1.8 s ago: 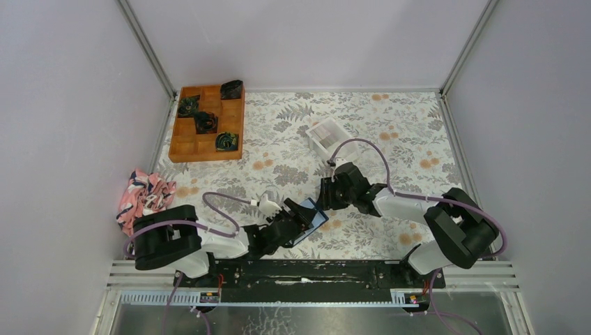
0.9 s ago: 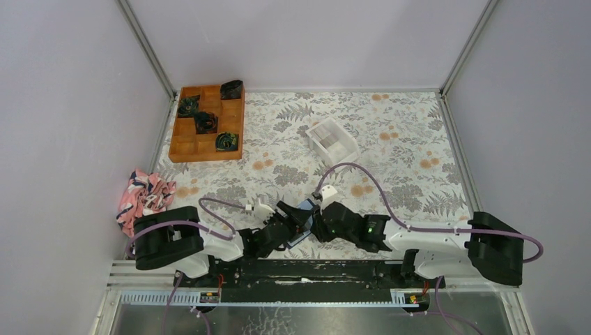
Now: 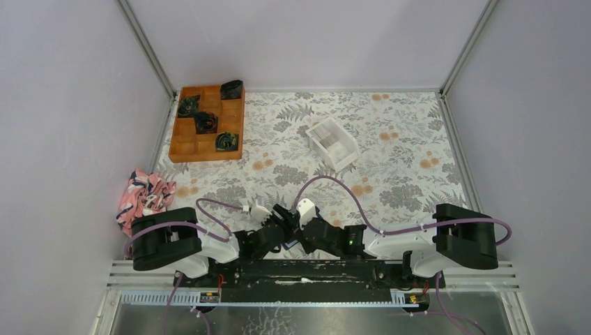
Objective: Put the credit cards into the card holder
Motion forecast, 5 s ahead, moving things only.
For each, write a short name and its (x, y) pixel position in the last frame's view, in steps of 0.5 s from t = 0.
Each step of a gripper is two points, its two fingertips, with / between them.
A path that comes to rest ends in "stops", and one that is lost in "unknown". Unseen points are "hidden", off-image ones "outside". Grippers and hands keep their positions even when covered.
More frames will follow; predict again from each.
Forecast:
robot's left gripper: (299, 223)/(307, 215) (301, 224)/(308, 215) (302, 225)/(309, 217) (302, 225)/(308, 218) (302, 225)/(308, 218) (301, 226)/(308, 218) (296, 225)/(306, 217) (295, 224)/(303, 219) (295, 219)/(298, 218) (295, 219)/(295, 219) (295, 222)/(295, 222)
robot's right gripper: (296, 236)/(296, 236) (294, 238)/(294, 238) (292, 239)/(292, 239) (295, 237)/(295, 237) (298, 234)/(298, 234) (300, 232)/(300, 232) (303, 230)/(303, 230) (303, 230)/(303, 230) (302, 226)/(302, 226) (311, 211)/(311, 211) (317, 196)/(317, 196)

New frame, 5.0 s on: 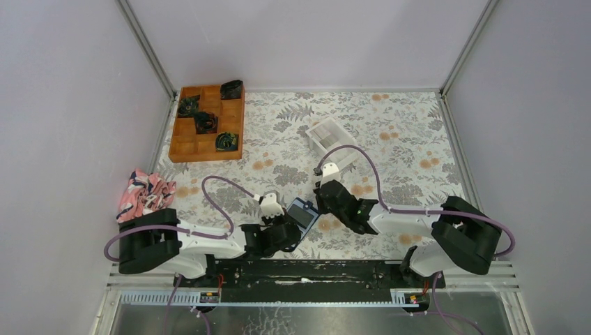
blue card holder: (295, 224) (294, 223) (294, 223) (293, 224) (293, 224) (293, 224) (293, 223) (292, 222) (292, 221) (290, 217) (289, 212)
robot's left gripper: (295, 223)/(295, 223) (295, 225)/(295, 225) (296, 224)/(296, 224) (290, 219)/(290, 219) (291, 218)/(291, 218) (290, 227)/(290, 227) (295, 226)/(295, 226) (290, 222)/(290, 222) (287, 217)/(287, 217) (288, 208)/(288, 208) (290, 199)/(290, 199)

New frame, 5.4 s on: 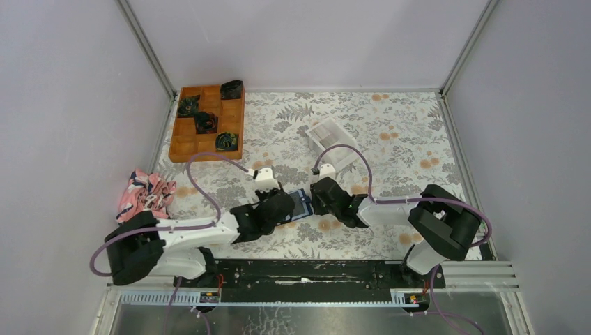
robot's left gripper: (286, 193)/(286, 193) (267, 210)/(267, 210) (266, 211)/(266, 211) (267, 207)/(275, 204) (260, 209)/(279, 202) (250, 214)/(269, 205) (246, 210)/(264, 201) (251, 202)/(269, 194) (255, 198)/(274, 191) stops
robot's right gripper: (312, 203)/(317, 201) (312, 192)/(322, 189) (316, 155)/(334, 150) (324, 128)/(343, 125) (318, 126)/(336, 123) (314, 129)/(331, 126) (314, 130)/(330, 127) (317, 129)/(327, 128) stops

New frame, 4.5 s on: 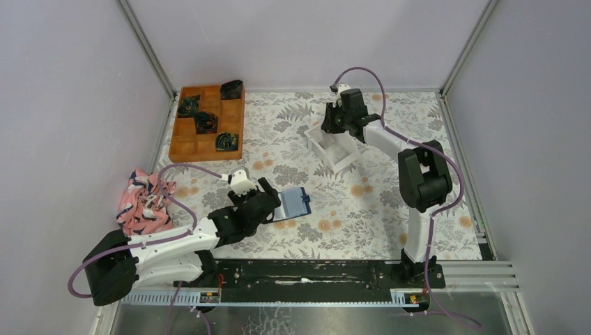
white credit card with black stripe: hidden hidden hidden (328, 137) (328, 136) (327, 134) (325, 140) (318, 167) (311, 199) (303, 217) (300, 220)
robot's left gripper: (256, 197)/(275, 190) (257, 197)/(276, 189) (259, 197)/(278, 190) (259, 195)/(278, 188) (259, 195)/(278, 188) (260, 193)/(279, 186) (262, 183)/(281, 178) (267, 184)/(286, 184) (283, 196)/(299, 203) (292, 202)/(302, 211) (296, 210)/(301, 216)
robot's right gripper: (322, 127)/(325, 127) (320, 129)/(329, 128) (320, 131)/(328, 130) (322, 130)/(325, 130) (323, 130)/(325, 129) (330, 126)/(330, 126) (329, 126)/(329, 126) (322, 175)/(322, 175) (315, 197)/(315, 197) (309, 203)/(309, 203) (307, 206)/(307, 206)

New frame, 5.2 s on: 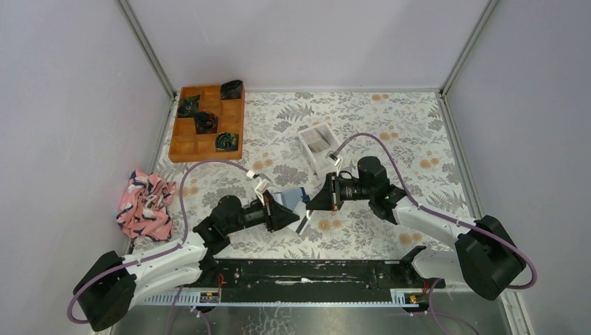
white credit card with black stripe: (299, 220) (298, 218) (290, 206) (275, 204) (272, 205) (270, 204) (271, 199) (275, 201) (275, 203) stops
robot's left gripper: (299, 214)/(300, 216) (299, 215)/(299, 215) (292, 204)/(292, 204) (273, 200)/(273, 200) (269, 202)/(269, 202) (266, 200)/(266, 200) (271, 196)/(271, 196) (277, 197)/(277, 197) (277, 200)/(277, 200) stops
robot's right gripper: (306, 207)/(306, 207) (305, 206)/(305, 206) (303, 196)/(307, 194) (308, 189)/(311, 188) (303, 193)/(304, 193) (298, 199)/(299, 198) stops

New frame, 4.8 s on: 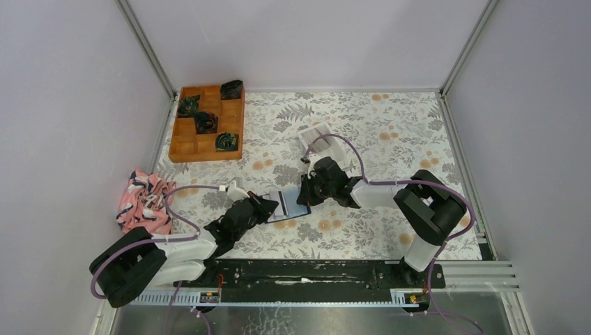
robot's left gripper: (277, 201)/(277, 201) (277, 202)/(277, 202) (278, 203)/(278, 203) (276, 203)/(276, 203) (278, 201)/(278, 201) (279, 201)/(279, 201) (278, 204)/(278, 204) (279, 204)/(279, 204) (283, 204)/(283, 204) (285, 204)/(285, 204) (285, 206)/(291, 202)

